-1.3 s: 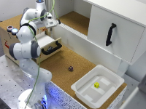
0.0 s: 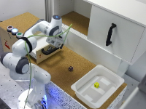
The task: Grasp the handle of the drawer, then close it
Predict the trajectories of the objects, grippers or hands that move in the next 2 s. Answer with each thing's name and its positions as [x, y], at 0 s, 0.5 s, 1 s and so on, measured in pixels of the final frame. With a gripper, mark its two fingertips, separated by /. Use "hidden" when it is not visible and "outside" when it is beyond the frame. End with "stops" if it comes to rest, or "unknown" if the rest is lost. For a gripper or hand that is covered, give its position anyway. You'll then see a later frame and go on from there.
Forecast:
gripper: [61, 45]/[53, 41] [64, 49]/[57, 45] [64, 51]/[59, 48] [60, 48]/[60, 48] [57, 46]/[57, 46]

